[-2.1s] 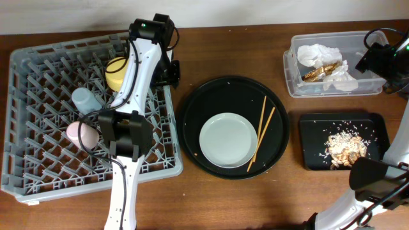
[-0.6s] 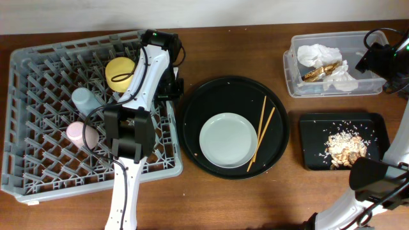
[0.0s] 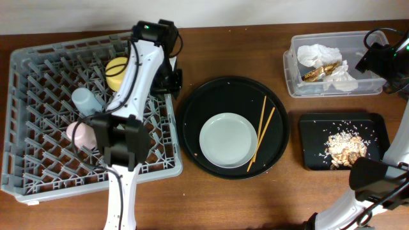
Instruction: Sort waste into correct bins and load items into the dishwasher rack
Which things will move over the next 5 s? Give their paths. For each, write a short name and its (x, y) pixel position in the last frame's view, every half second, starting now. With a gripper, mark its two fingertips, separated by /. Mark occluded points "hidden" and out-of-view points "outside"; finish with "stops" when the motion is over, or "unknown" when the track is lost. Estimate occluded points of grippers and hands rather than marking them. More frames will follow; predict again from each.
grey dishwasher rack: (91, 116) (91, 116) (91, 116) (91, 116) (91, 116) (90, 116) (87, 116) (85, 117) stops
robot's left gripper: (165, 99)/(176, 98) (182, 93)/(182, 93) (186, 95)/(186, 95) (175, 119)/(175, 119) (176, 126)/(176, 126) (172, 132)/(172, 132) (162, 136)/(162, 136) (172, 130)/(183, 129) (229, 123)/(260, 134) (240, 107)/(270, 122) (260, 102)/(275, 113)

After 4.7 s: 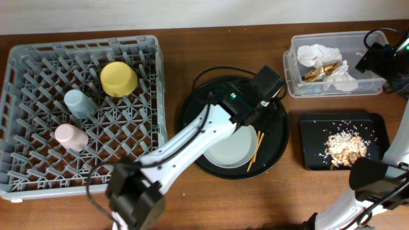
wooden chopstick: (259, 129) (259, 129) (259, 129) (258, 130) (253, 130) (261, 117) (191, 78) (144, 81) (147, 95) (149, 101) (150, 103)
pale grey plate: (228, 141) (228, 141) (228, 141) (227, 141) (209, 131) stops
robot's left gripper: (246, 102)/(274, 120) (260, 104)/(274, 114) (254, 116)/(266, 123) (253, 120)/(263, 126) (258, 126)/(258, 126) (269, 107)/(269, 107) (169, 64)/(169, 64) (146, 83)/(146, 83) (144, 87)/(152, 86) (150, 73)/(157, 71) (207, 76)/(218, 76)

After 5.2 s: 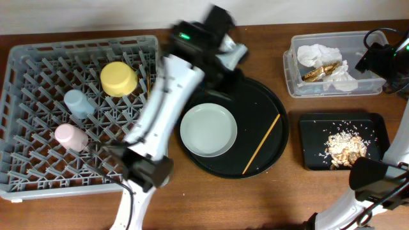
wooden chopstick: (261, 144) (261, 144) (261, 144) (261, 144) (257, 144) (243, 99) (193, 93) (150, 87) (147, 93) (149, 99) (149, 99)
robot's left gripper: (229, 93)/(242, 97) (249, 144)/(260, 152) (262, 138)/(272, 147) (256, 142)/(264, 149) (258, 144)/(258, 144) (236, 93)/(236, 93) (150, 71)/(150, 71) (150, 83)/(150, 83) (139, 86)/(155, 85) (146, 82)/(166, 80) (209, 109)/(225, 113)

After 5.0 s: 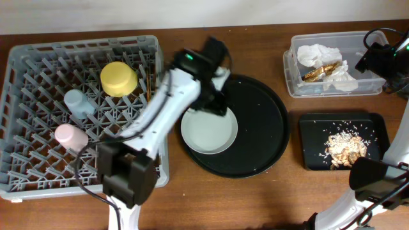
pale grey plate: (209, 127) (209, 127) (209, 128) (213, 119) (187, 87) (160, 63) (154, 69) (154, 74) stops
robot's left gripper: (209, 109)/(225, 113) (226, 142)/(239, 147) (227, 144)/(235, 149) (234, 139)/(234, 139) (206, 74)/(206, 74) (164, 48)/(164, 48) (155, 54)/(155, 54) (147, 59)/(157, 42) (96, 48)/(129, 45) (102, 141)/(138, 138) (110, 192)/(148, 195)

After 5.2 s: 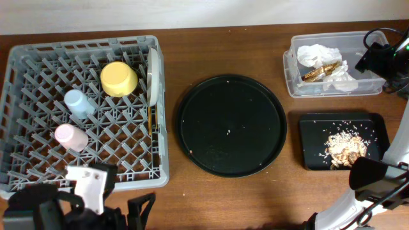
robot's left gripper: (115, 185)/(152, 194) (131, 165)/(163, 177) (127, 140)/(161, 153) (112, 140)/(147, 145) (100, 148)/(134, 145) stops
robot's right gripper: (362, 72)/(397, 93) (362, 72)/(397, 93) (362, 72)/(397, 93) (362, 72)/(397, 93) (362, 72)/(397, 93) (362, 72)/(397, 93) (362, 72)/(397, 93) (362, 72)/(397, 93) (362, 72)/(397, 93) (379, 69)/outside (406, 108)/outside

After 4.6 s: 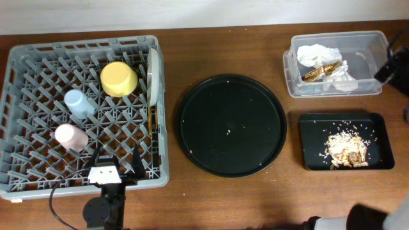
robot's right gripper: (386, 71)/outside outside (391, 145)/outside (309, 147)/(350, 139) (285, 140)/(320, 128) (294, 133)/(329, 130) (291, 139)/(324, 138) (294, 139)/(329, 138) stops

